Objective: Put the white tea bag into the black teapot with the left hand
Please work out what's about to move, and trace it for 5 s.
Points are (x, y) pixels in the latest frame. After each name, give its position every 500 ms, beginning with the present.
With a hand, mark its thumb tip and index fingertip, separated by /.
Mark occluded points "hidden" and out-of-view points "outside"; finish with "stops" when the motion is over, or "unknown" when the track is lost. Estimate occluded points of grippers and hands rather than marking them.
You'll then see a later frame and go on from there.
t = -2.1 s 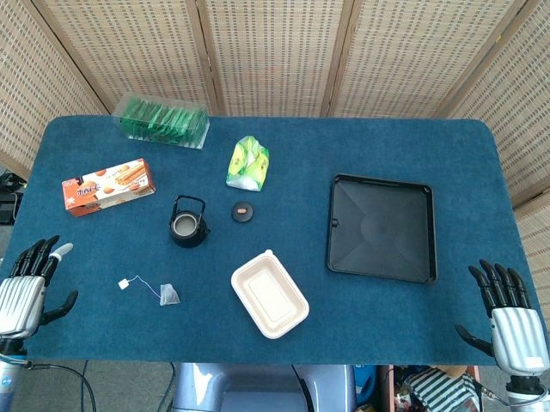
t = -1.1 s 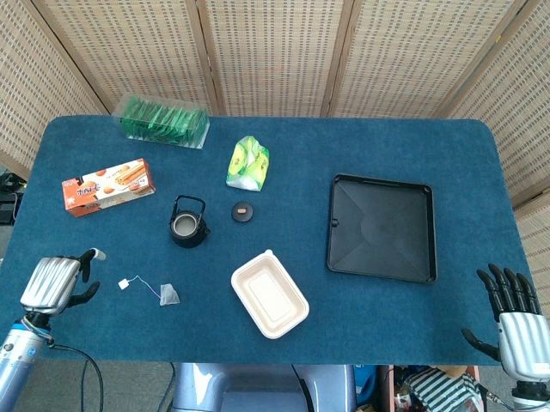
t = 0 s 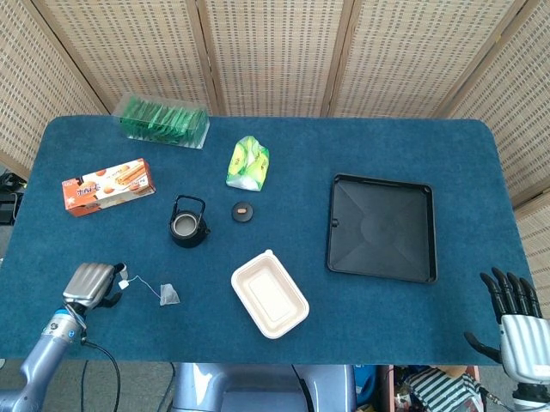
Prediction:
white tea bag: (168, 294) (168, 294) (168, 294) (168, 294) (168, 294) (168, 294) (168, 294) (168, 294) (168, 294) (165, 269) (180, 256)
left hand: (120, 294)/(125, 277) (122, 291)/(127, 276) (124, 289)/(128, 276) (123, 289)/(127, 277) (124, 288)/(127, 278) (124, 286)/(128, 279) (125, 284)/(128, 280) (126, 279)/(129, 275) (125, 265)/(127, 262) (130, 242)/(133, 241) (143, 224)/(147, 222)
right hand: (466, 334)/(481, 275) (466, 334)/(482, 275) (467, 336)/(484, 278) (467, 337)/(485, 279) (468, 338)/(485, 279) (469, 338)/(486, 280) (470, 339)/(487, 280) (469, 337)/(486, 279) (469, 336)/(486, 278) (471, 339)/(489, 280) (472, 340)/(491, 281)

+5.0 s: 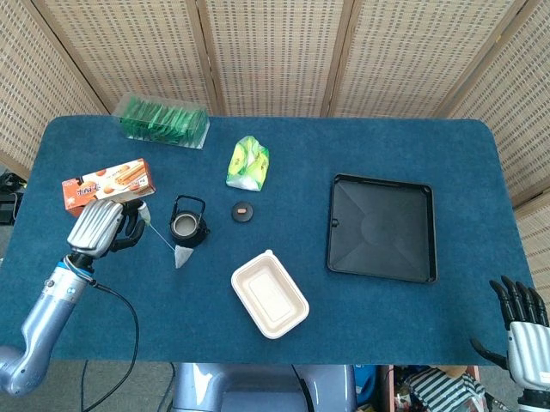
white tea bag: (181, 255) (170, 221) (182, 225) stops
left hand: (143, 222)/(148, 221) (156, 200)/(160, 198) (160, 196)/(164, 195) (158, 197)/(162, 196) (148, 197)/(152, 194) (138, 196)/(142, 193) (135, 206)/(139, 203) (136, 222)/(139, 219) (139, 248)/(147, 209) (141, 238)/(154, 211) (161, 234)/(177, 217)

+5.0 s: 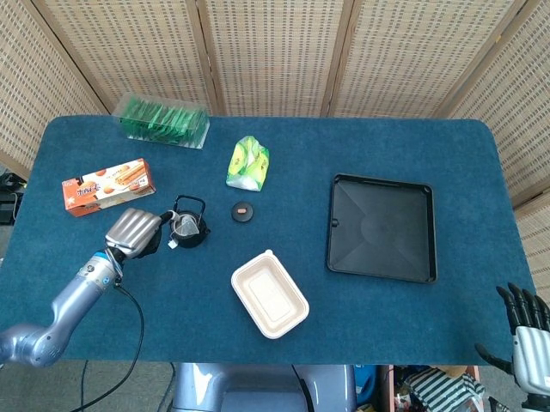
left hand: (160, 233)/(177, 217) (171, 236)/(183, 220) (175, 239)/(187, 222) (169, 237)/(180, 222) (169, 237)/(180, 223) (171, 238)/(182, 225) (171, 237)/(181, 222) (170, 236)/(181, 221) (173, 238)/(184, 223) (174, 237)/(185, 221) (153, 230)/(172, 213)
right hand: (477, 345)/(498, 288) (478, 346)/(499, 289) (480, 348)/(502, 290) (478, 348)/(501, 290) (479, 348)/(502, 292) (480, 349)/(504, 293) (481, 350)/(504, 293) (481, 351)/(505, 294) (482, 351)/(506, 294) (483, 352)/(508, 295) (480, 347)/(504, 290)

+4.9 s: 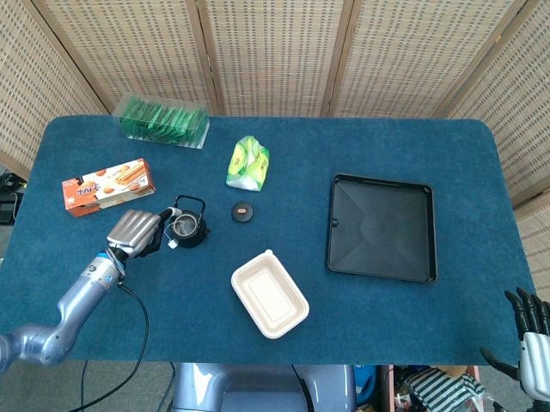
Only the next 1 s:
left hand: (162, 227)/(180, 214) (118, 239)/(138, 208) (84, 261)/(95, 226)
right hand: (481, 348)/(506, 292) (476, 340)/(498, 282) (462, 333)/(478, 275)

